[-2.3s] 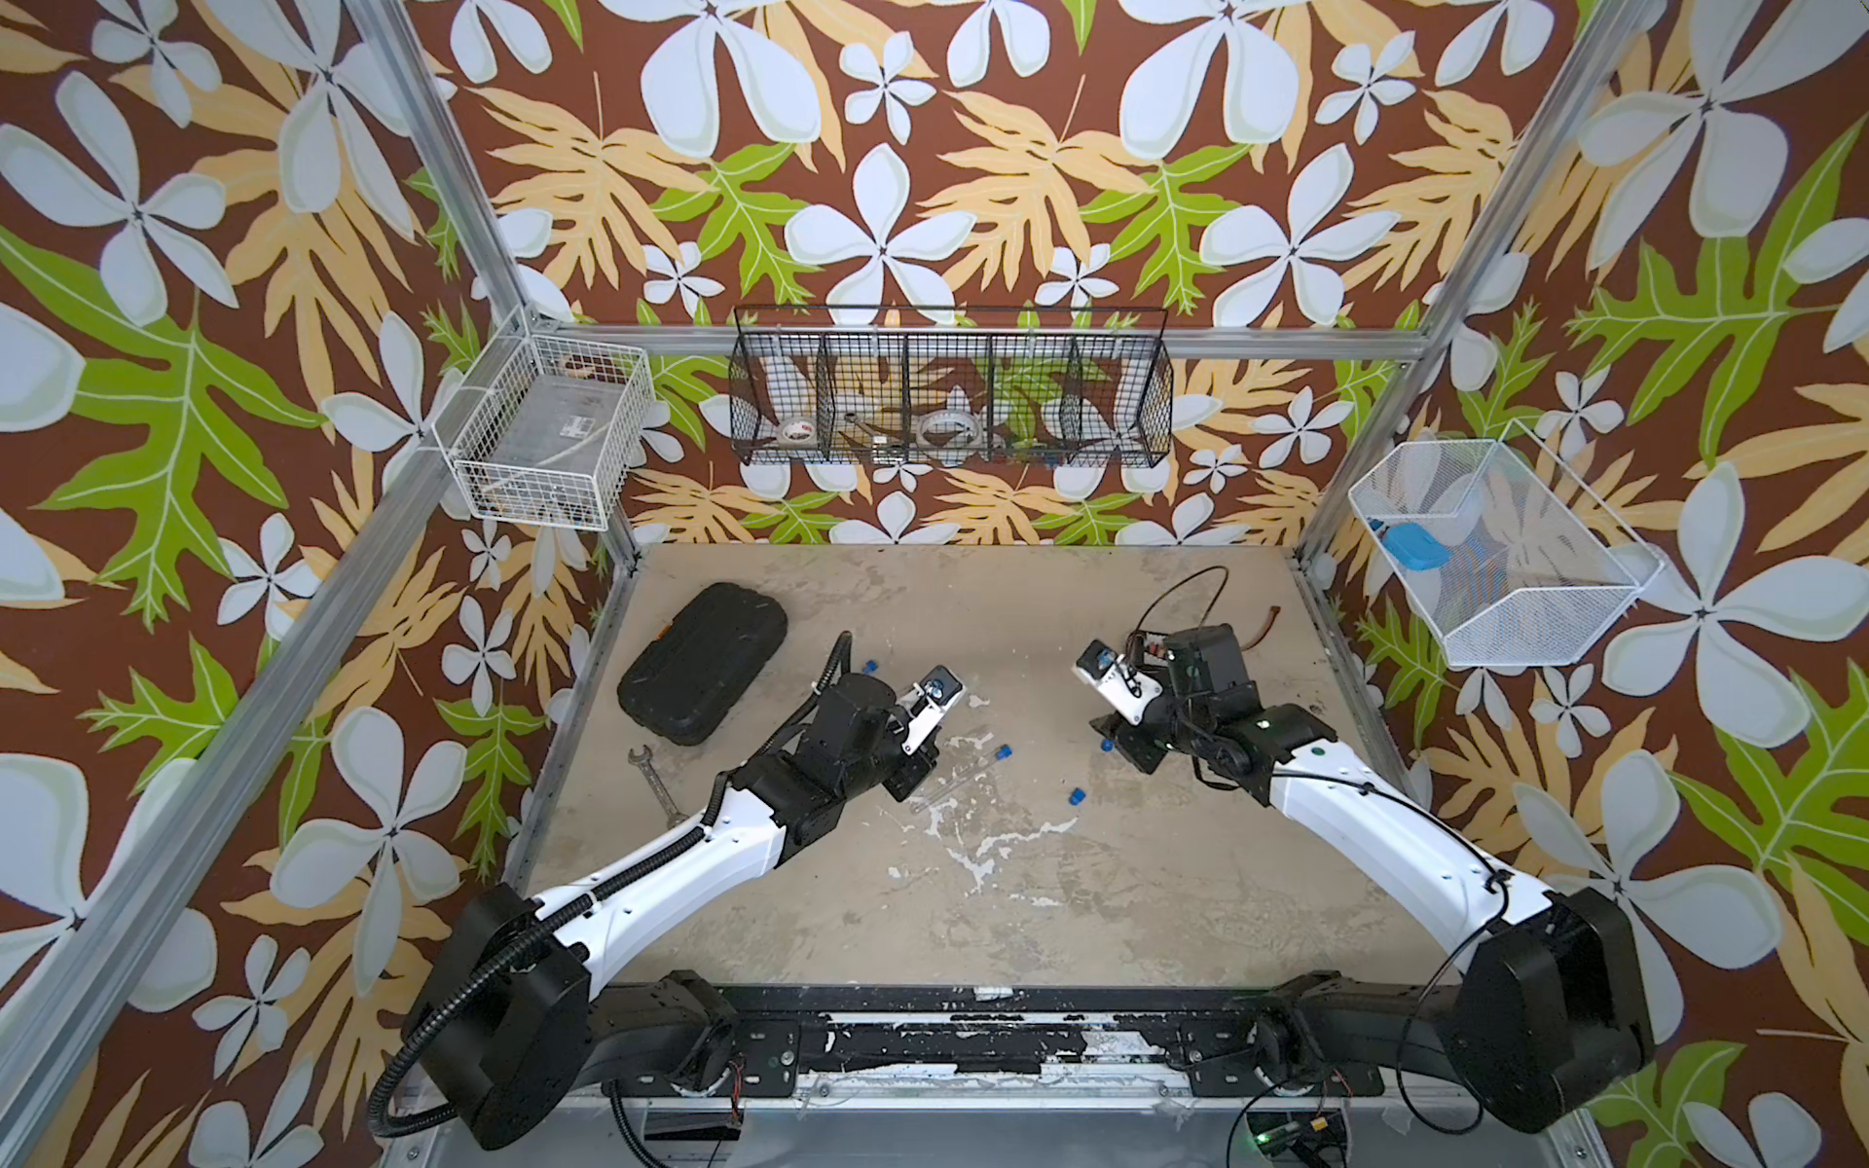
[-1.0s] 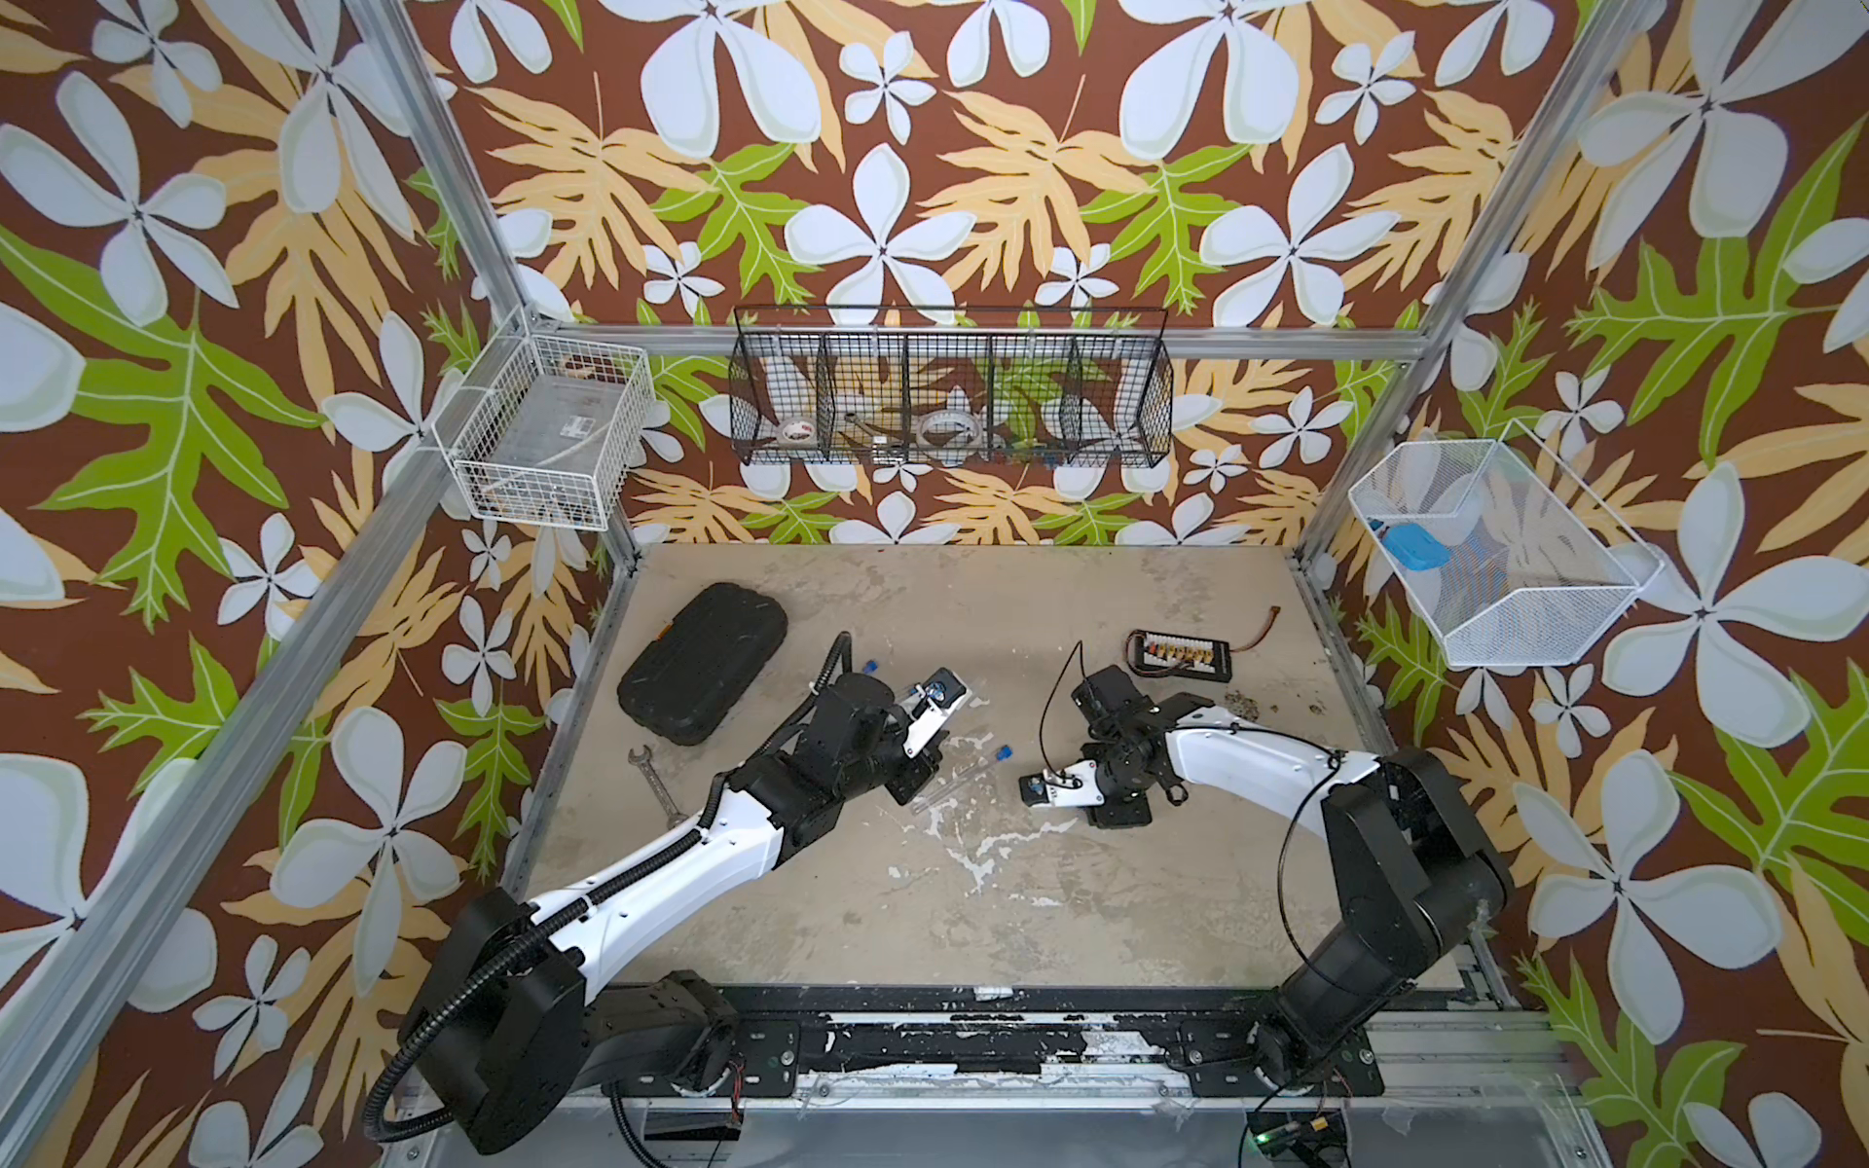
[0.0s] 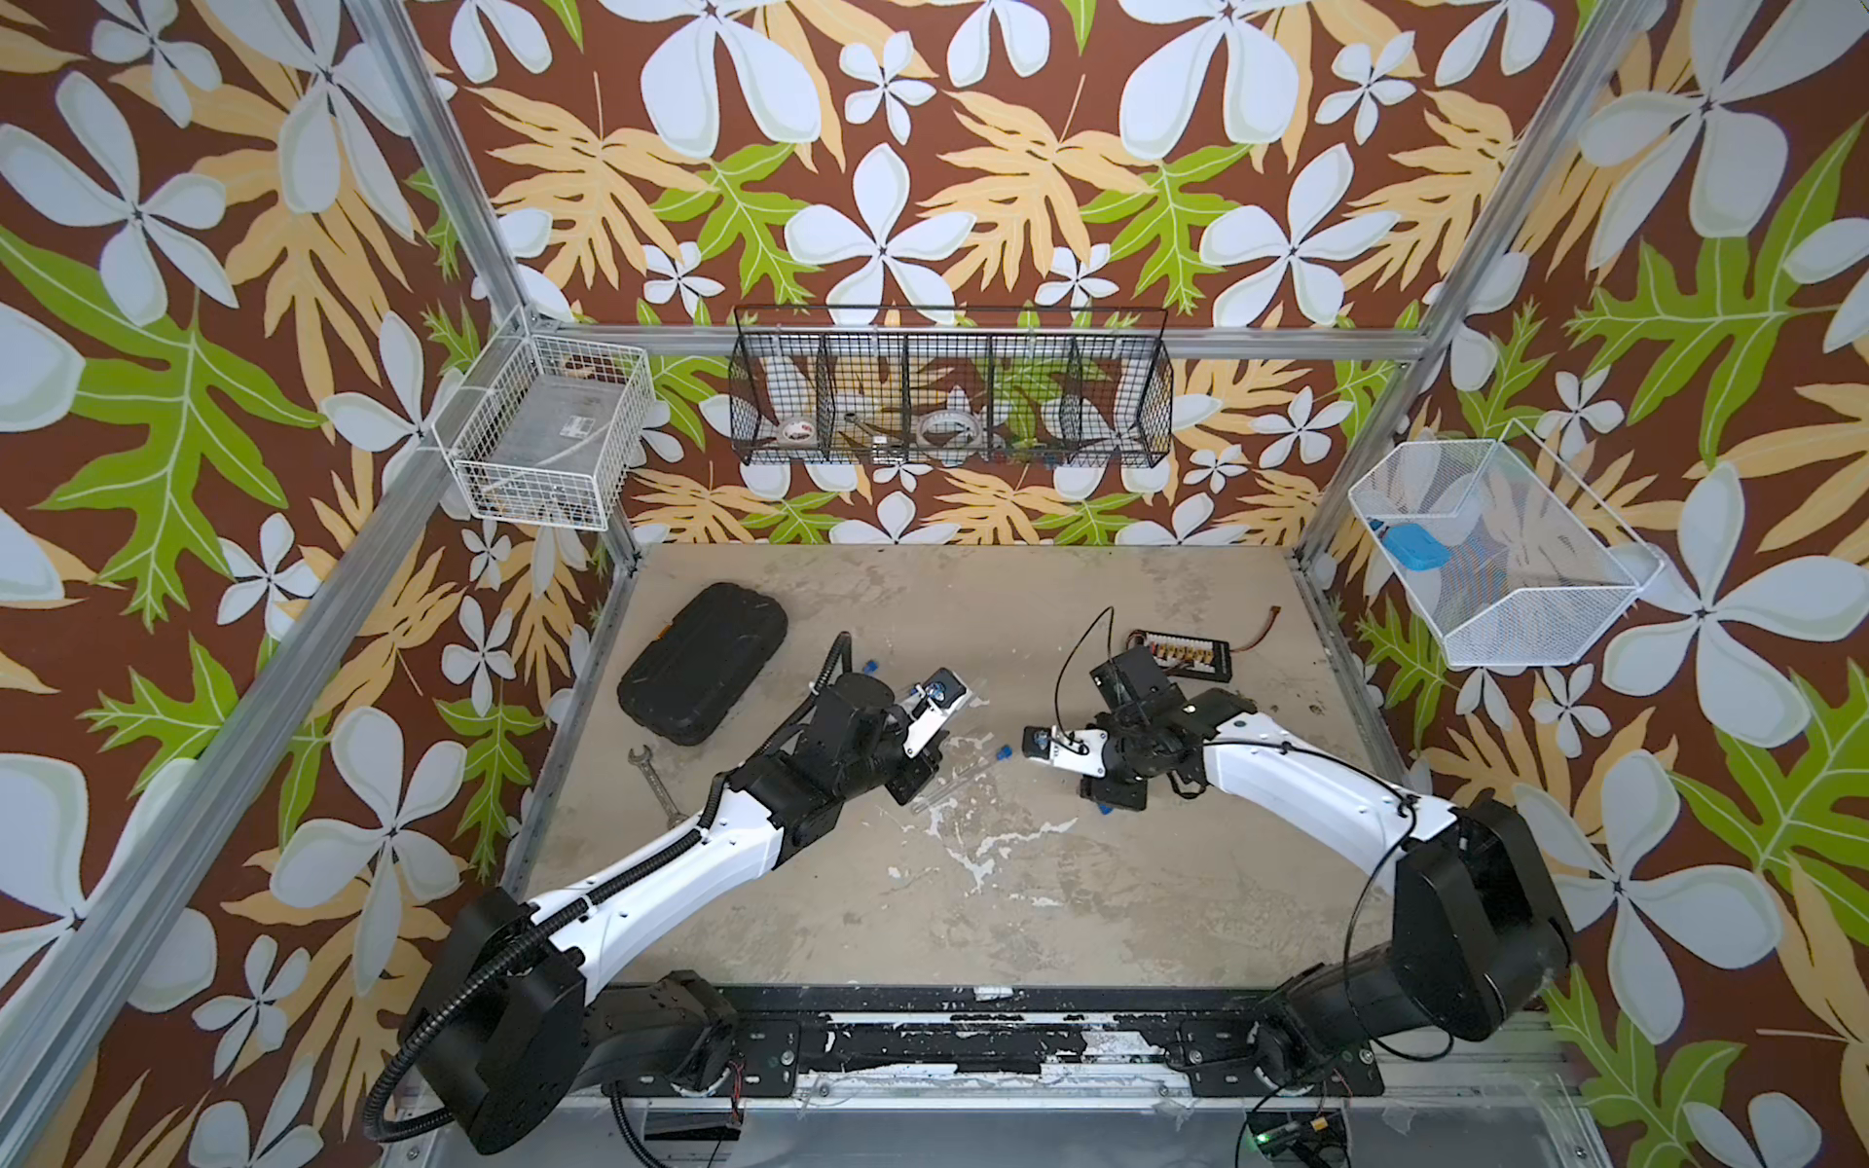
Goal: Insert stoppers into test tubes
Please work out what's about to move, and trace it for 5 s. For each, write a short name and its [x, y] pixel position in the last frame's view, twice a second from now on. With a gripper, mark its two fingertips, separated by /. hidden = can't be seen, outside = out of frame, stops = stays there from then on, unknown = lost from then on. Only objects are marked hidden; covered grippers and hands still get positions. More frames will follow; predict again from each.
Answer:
robot's right gripper: [1083, 793]/[1085, 760] [1102, 802]/[1119, 780] [1119, 793]/[1133, 771] [1113, 807]/[1126, 786] [1110, 808]/[1122, 788] [1097, 749]/[1114, 728] [1104, 746]/[1127, 734] [1109, 801]/[1134, 791] [1108, 788]/[1116, 785] [1116, 811]/[1126, 814] [1104, 801]/[1113, 810]

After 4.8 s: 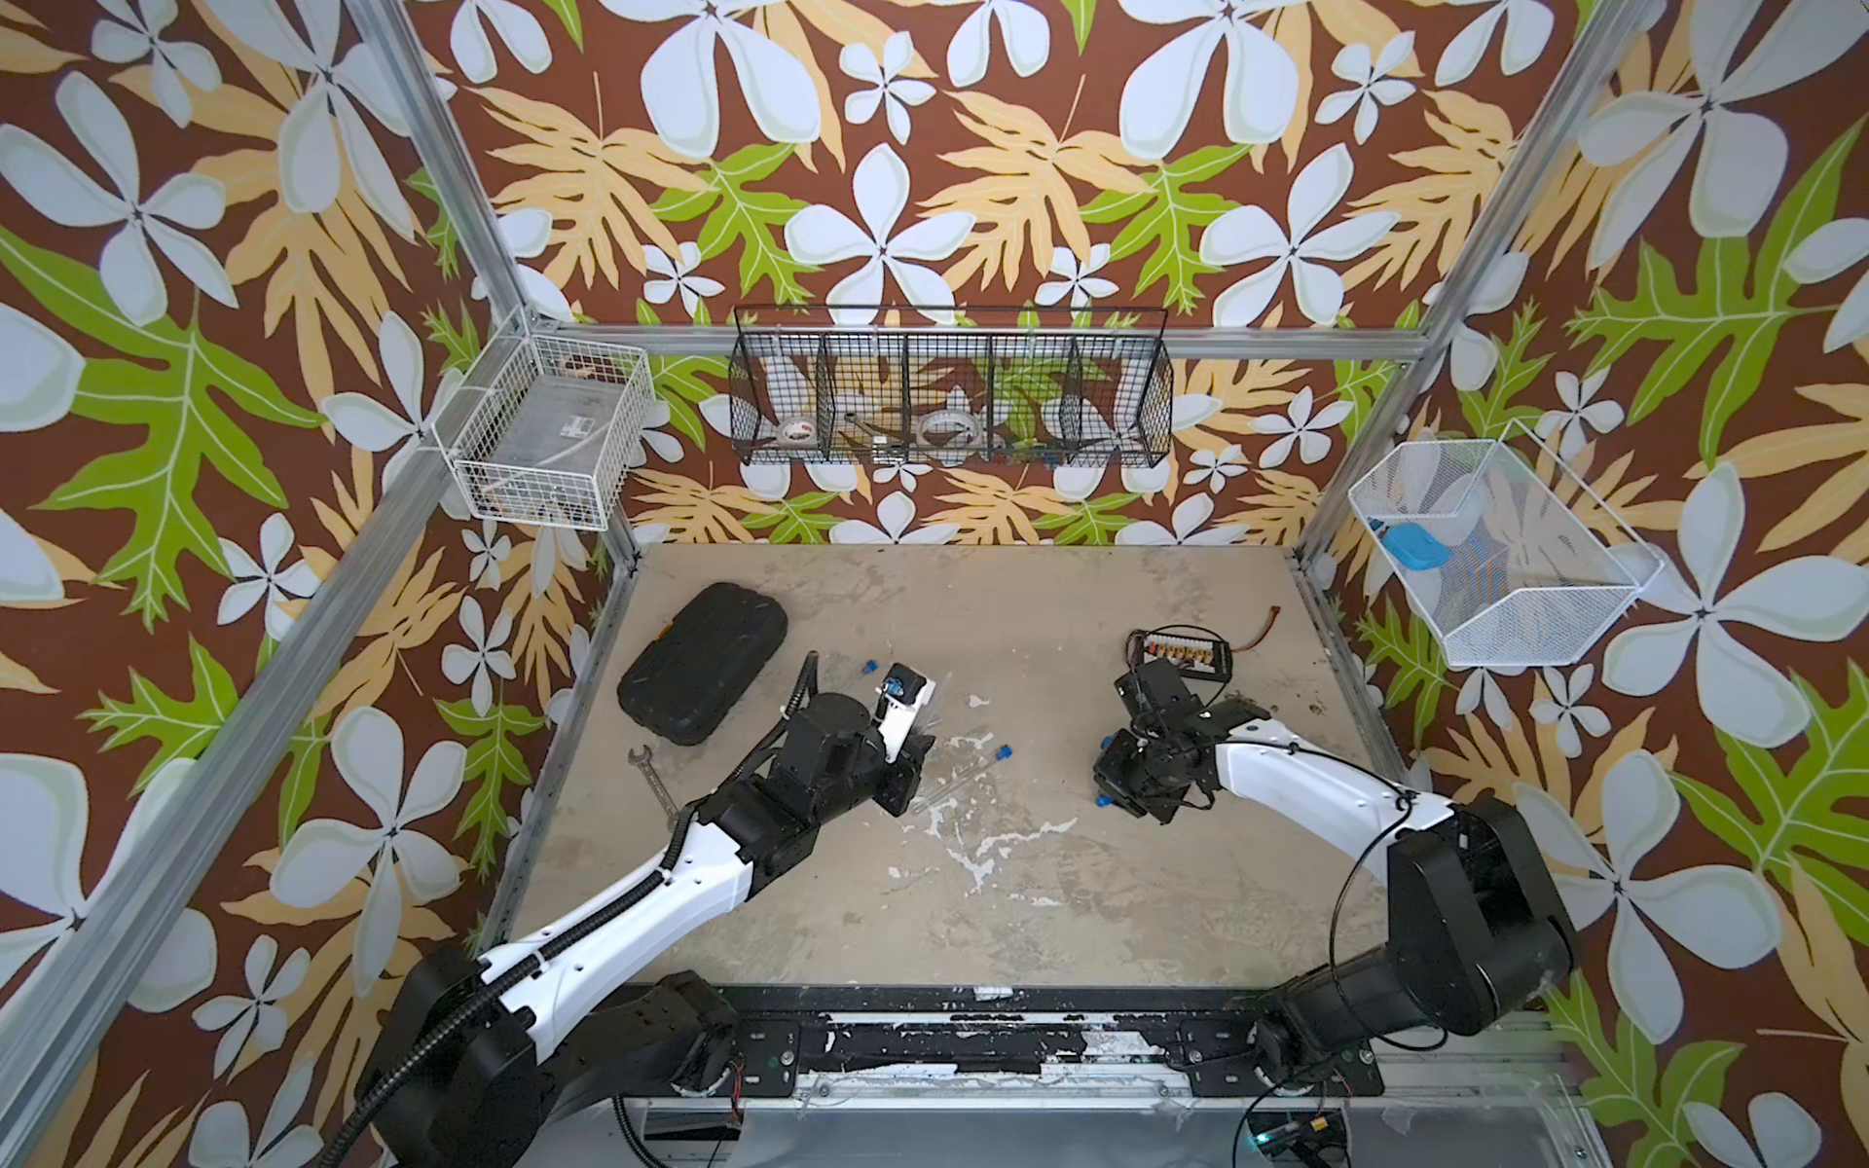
clear test tube: [926, 753] [917, 762] [911, 766] [909, 773] [913, 786] [918, 798] [920, 806] stops
robot's left gripper: [921, 733]/[928, 737] [908, 744]/[915, 748] [897, 746]/[904, 750] [898, 746]/[905, 750] [910, 761]/[916, 766] [925, 773]/[930, 779] stops
robot's right gripper: [1105, 792]/[1113, 798] [1101, 807]/[1111, 819] [1101, 814]/[1114, 832] [1118, 780]/[1135, 807] [1143, 694]/[1169, 684] [1133, 854]/[1129, 818] [1122, 843]/[1114, 810] [1116, 845]/[1109, 817] stops

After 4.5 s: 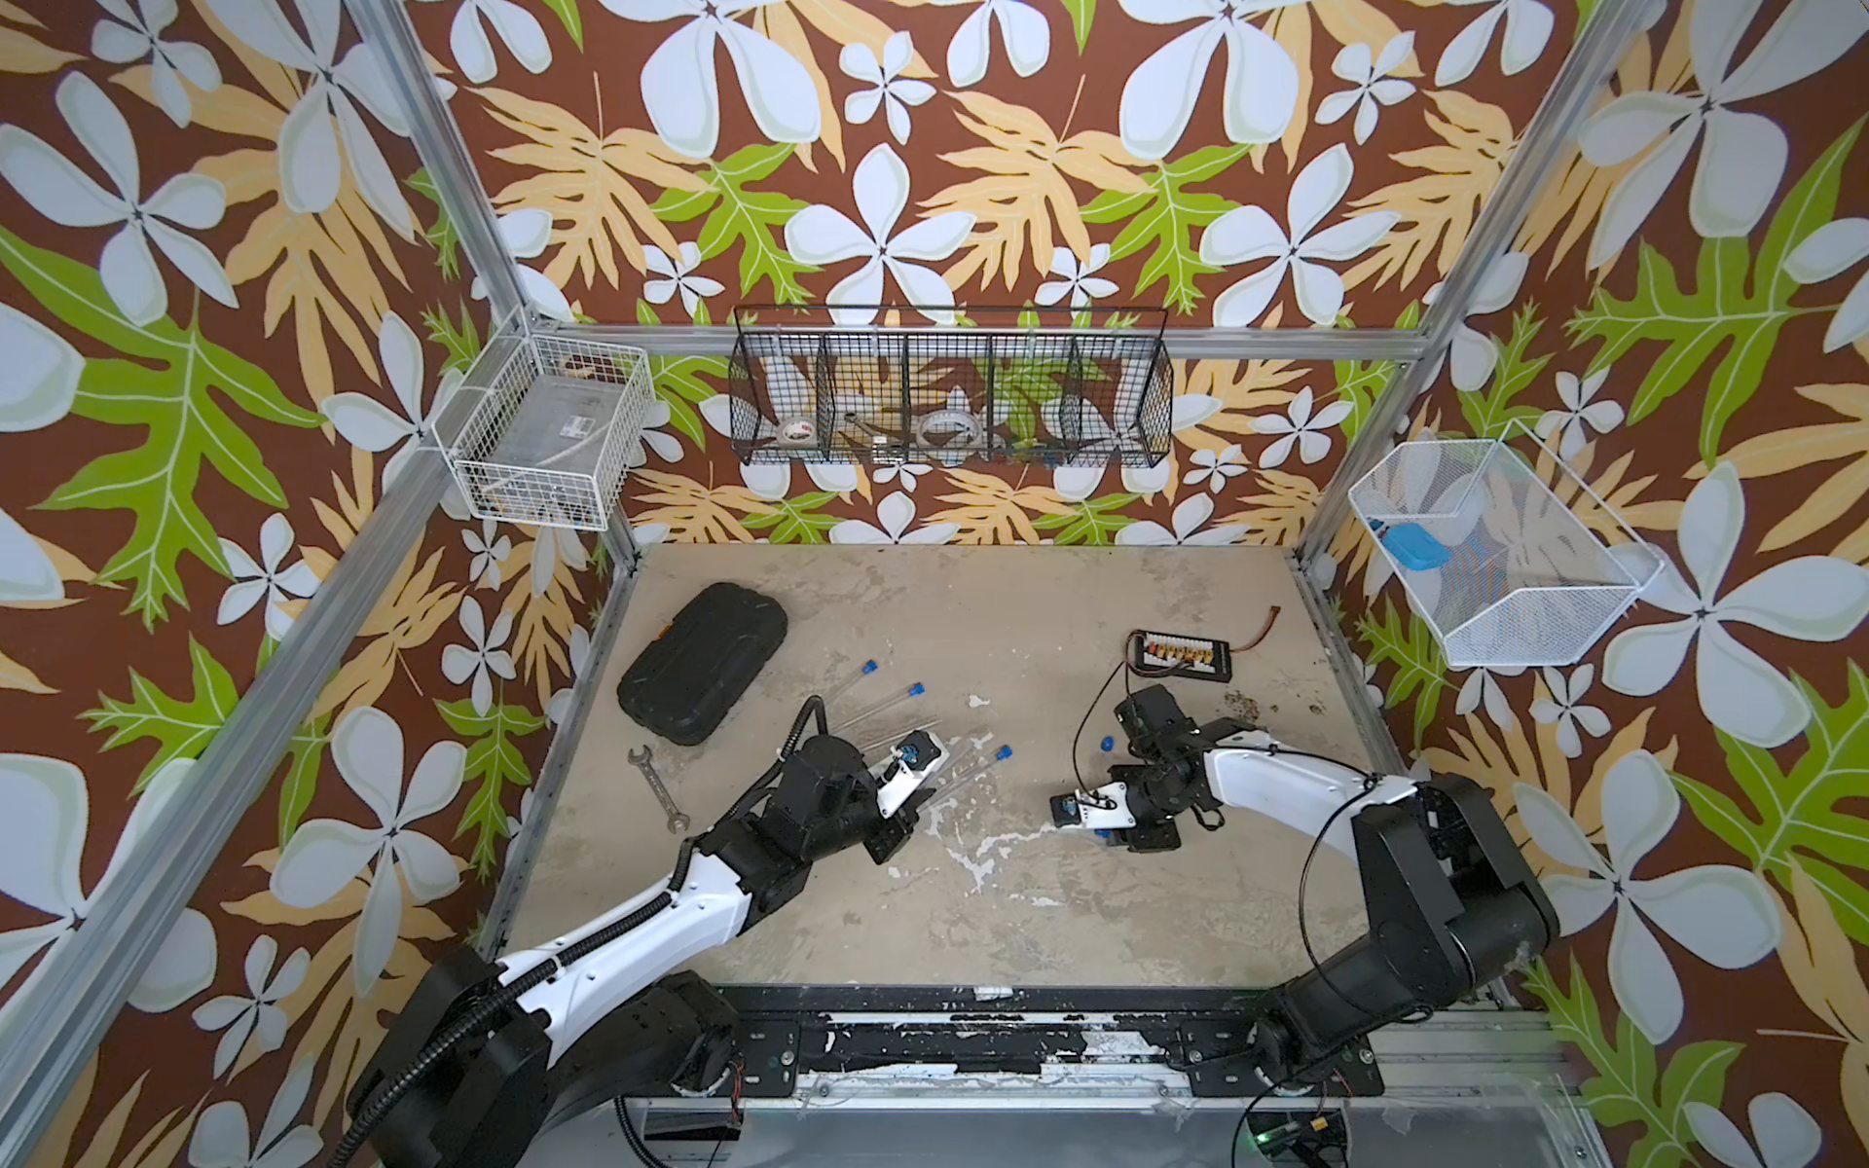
small blue stopper: [1104, 835] [1100, 832] [1098, 829] hidden hidden [1031, 800] [1019, 800] [1019, 805] hidden hidden [1034, 844]
clear test tube: [917, 812] [917, 813] [918, 812] [927, 819] [937, 835] [943, 844] [943, 844] [951, 849] [961, 856] stops
robot's left gripper: [924, 782]/[929, 788] [923, 784]/[928, 791] [923, 785]/[928, 792] [945, 789]/[949, 796] [943, 805]/[945, 813] [944, 801]/[946, 809] [946, 800]/[948, 809] [948, 804]/[950, 813] [949, 811]/[949, 819] [949, 818]/[949, 826] [970, 820]/[970, 829]
robot's right gripper: [1113, 844]/[1107, 823] [1110, 839]/[1107, 826] [1112, 828]/[1110, 820] [1100, 794]/[1101, 786] [1068, 808]/[1069, 801] [1035, 806]/[1036, 799] [1027, 808]/[1027, 801] [1026, 814]/[1027, 807] [1021, 828]/[1022, 822] [1013, 836]/[1013, 830] [989, 813]/[989, 791]

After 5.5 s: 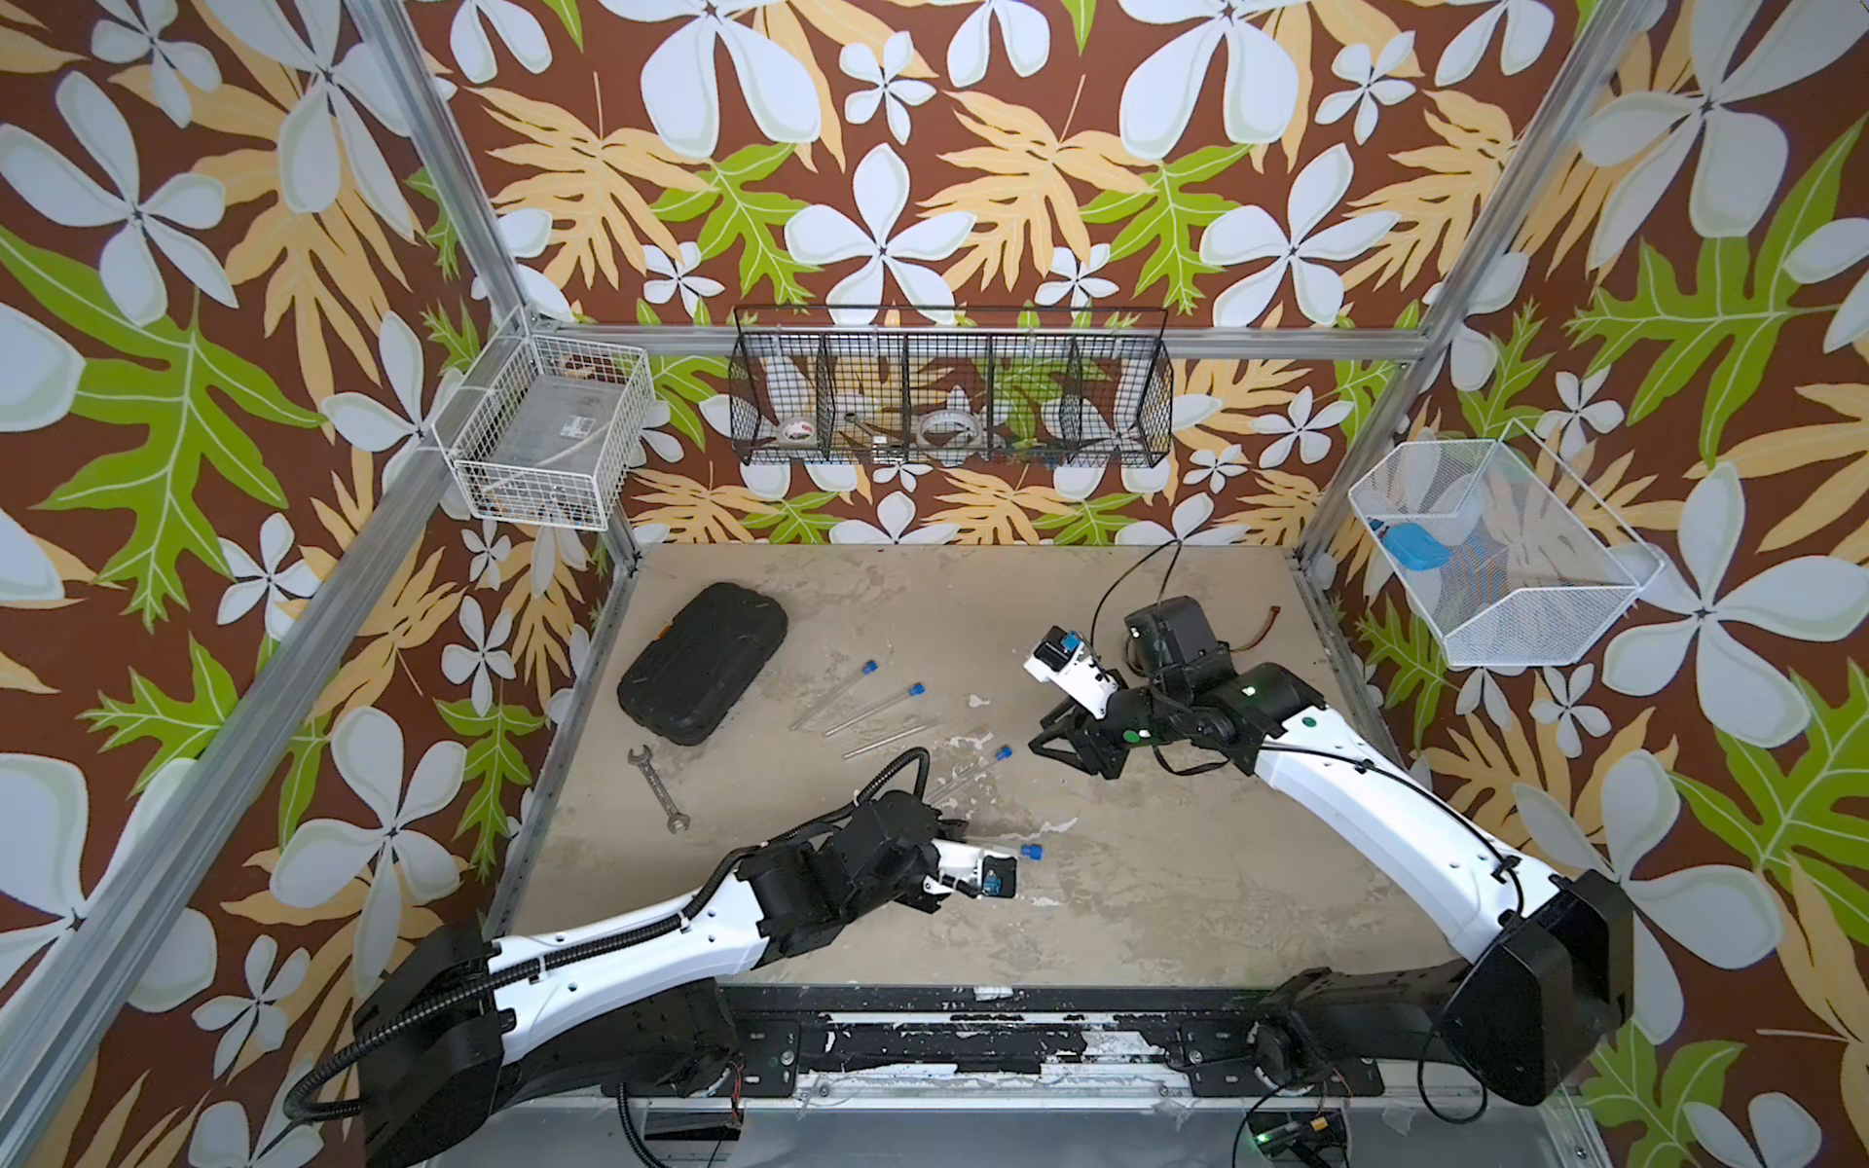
small blue stopper: [1031, 850] hidden [996, 715] [992, 722] stops
clear test tube: [972, 861] [956, 807] [947, 759] stops
robot's left gripper: [961, 822]/[961, 830] [948, 802]/[951, 809] [932, 765]/[935, 771] [936, 744]/[940, 750] [934, 761]/[938, 766] [933, 756]/[939, 765] [920, 718]/[933, 734] [871, 712]/[882, 728] [883, 724]/[894, 742] [882, 735]/[892, 751] [887, 739]/[891, 746]
robot's right gripper: [1031, 748]/[1042, 727] [1062, 717]/[1081, 701] stops

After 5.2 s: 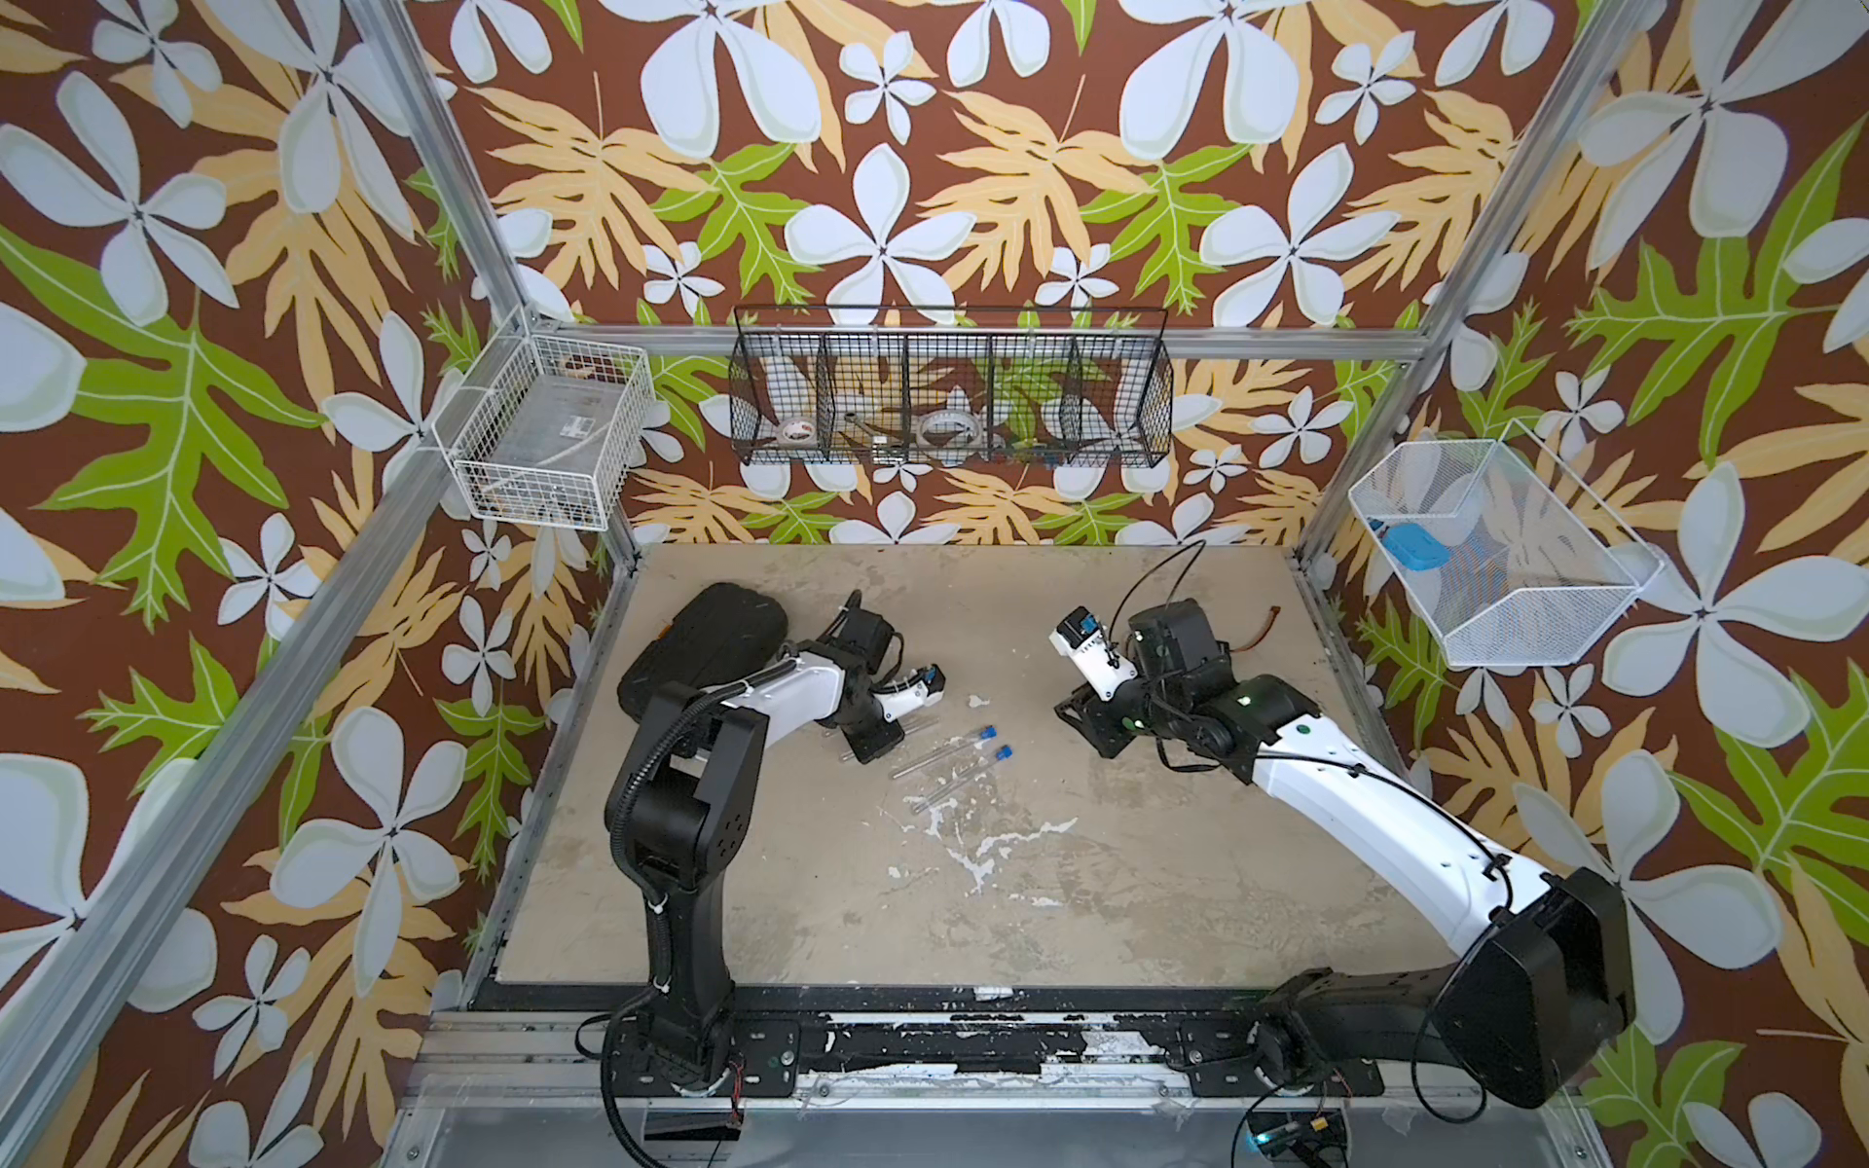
clear test tube: [888, 739] [915, 739] [941, 739] [953, 739] [955, 739] [955, 739] [955, 745] stops
robot's left gripper: [884, 738]/[888, 745] [889, 696]/[893, 702] [955, 716]/[959, 723] [975, 714]/[979, 722] [977, 715]/[982, 723] [978, 714]/[982, 723] [975, 715]/[984, 735] [977, 722]/[981, 731] [976, 719]/[980, 728] [962, 729]/[966, 736] [959, 728]/[964, 736]
robot's right gripper: [1058, 711]/[1075, 696] [1062, 676]/[1081, 663] [1027, 662]/[1047, 655] [1005, 692]/[1021, 690] [1003, 699]/[1013, 699] [1006, 704]/[1012, 704] [1007, 708]/[1012, 708] [1007, 710]/[1011, 710] [1030, 671]/[1047, 670] [1125, 705]/[1150, 702] [1122, 733]/[1147, 730]

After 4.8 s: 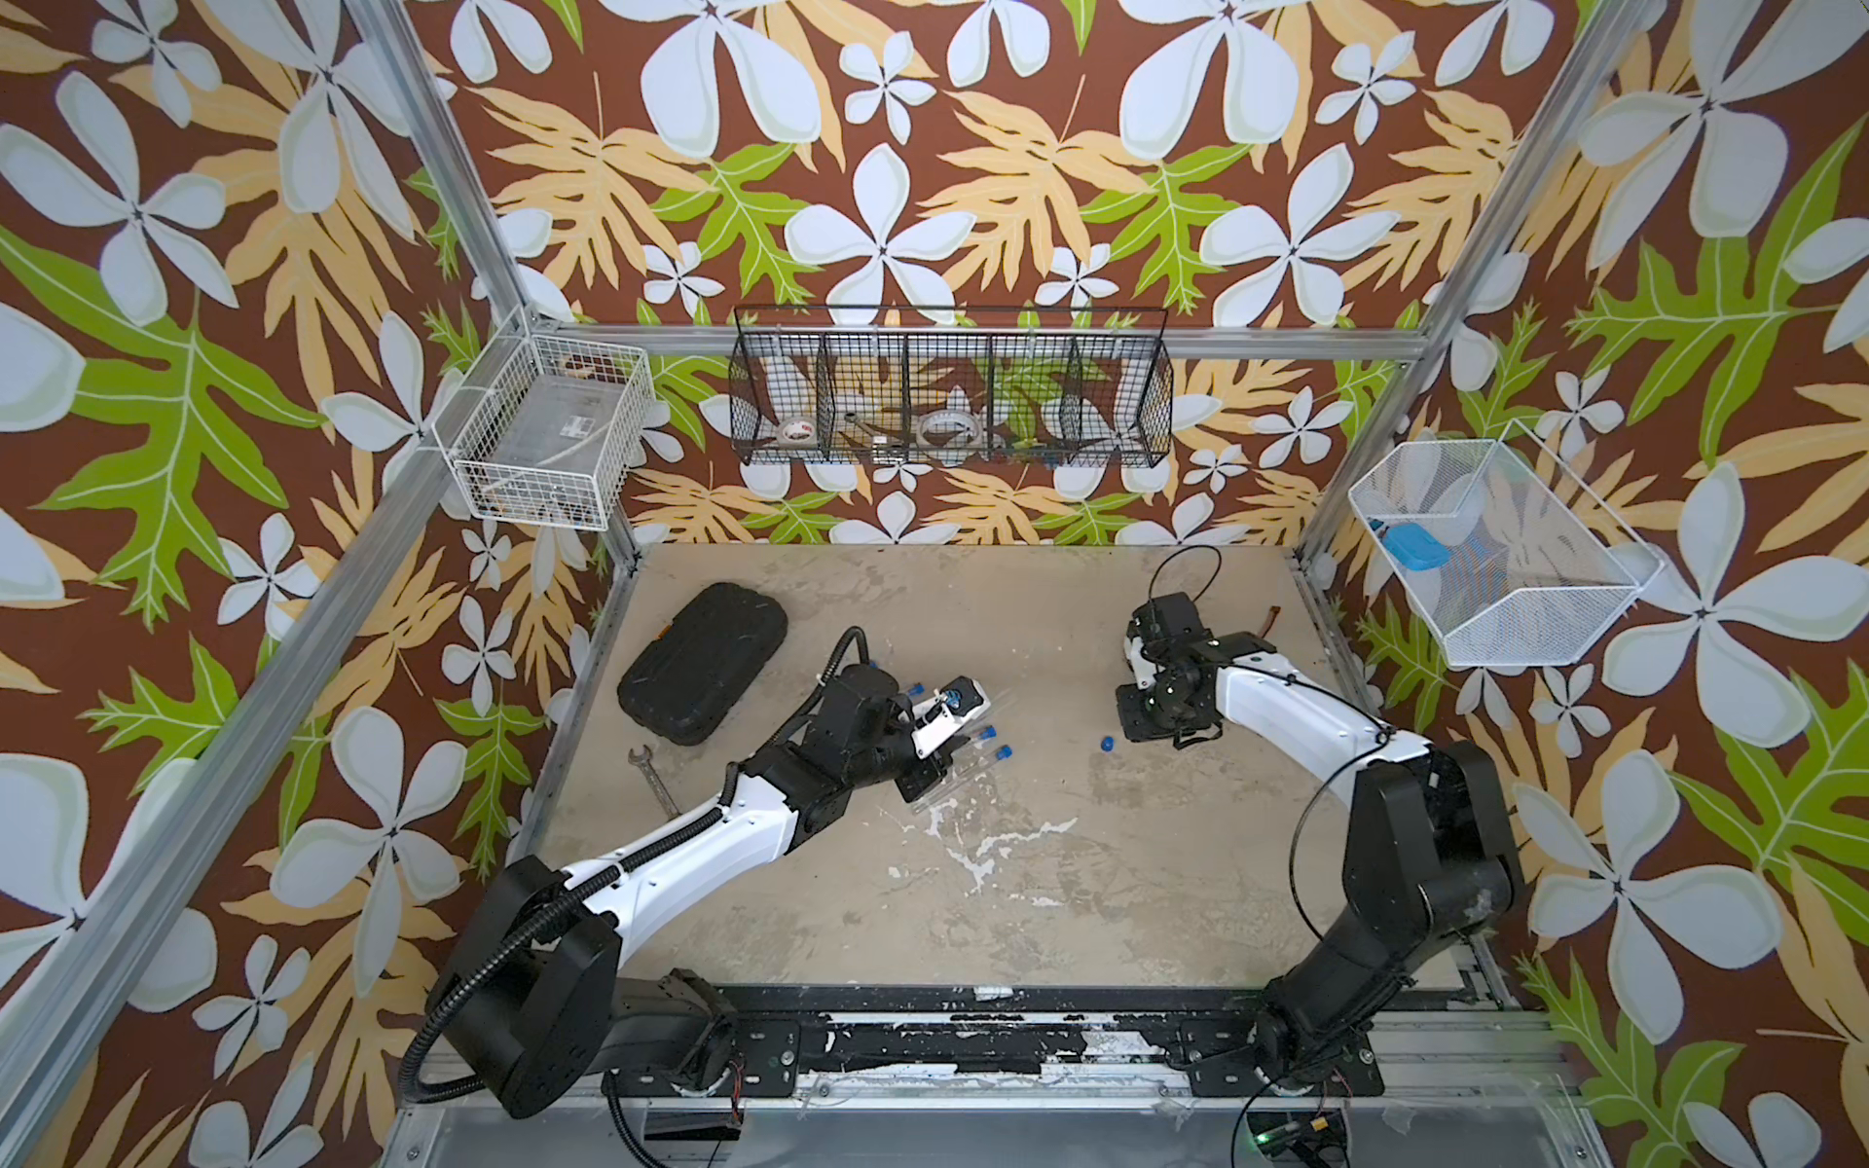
small blue stopper: [1107, 742] hidden hidden hidden hidden hidden hidden hidden [1093, 780] stops
clear test tube: [946, 753] [946, 753] [946, 753] [943, 750] [911, 748] [909, 749] stops
robot's left gripper: [960, 729]/[964, 737] [958, 730]/[963, 738] [959, 730]/[963, 738] [950, 727]/[955, 734] [908, 715]/[915, 721] stops
robot's right gripper: [1129, 727]/[1152, 724] [1103, 738]/[1127, 735] [1103, 747]/[1116, 744] [1103, 765]/[1113, 760] [1056, 784]/[1078, 770] [1055, 794]/[1078, 781] [1063, 802]/[1075, 795] [1063, 794]/[1081, 780] [1080, 761]/[1101, 750] [1120, 769]/[1127, 742] [1099, 773]/[1097, 746]

